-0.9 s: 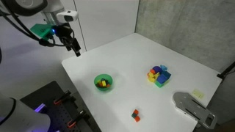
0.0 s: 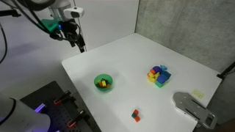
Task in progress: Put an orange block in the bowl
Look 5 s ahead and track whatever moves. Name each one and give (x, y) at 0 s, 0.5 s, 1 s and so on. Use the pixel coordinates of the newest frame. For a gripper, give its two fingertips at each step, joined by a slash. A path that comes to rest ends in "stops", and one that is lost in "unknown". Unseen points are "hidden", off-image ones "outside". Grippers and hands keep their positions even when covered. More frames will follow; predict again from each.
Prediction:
gripper: (82, 53)/(74, 47) (93, 53)/(85, 47) (108, 60)/(100, 53) (120, 69)/(112, 62) (129, 83)/(121, 75) (137, 99)/(129, 90) (138, 102)/(129, 93) (140, 107)/(132, 97) (141, 111)/(133, 102) (140, 115)/(131, 105) (136, 113)/(132, 109)

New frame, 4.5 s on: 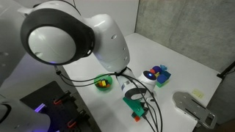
orange block: hidden hidden (137, 103) (128, 91) (117, 83) (106, 80) (101, 80) (101, 83) stops
gripper: (140, 115)/(131, 105) (136, 113)/(133, 109) (138, 106)/(135, 104) (132, 91)/(129, 89) (117, 83)/(115, 81) (107, 80)/(104, 79) (103, 81)/(101, 80) (102, 83)/(100, 81) (105, 83)/(98, 79) (110, 77)/(102, 71) (115, 71)/(107, 63)

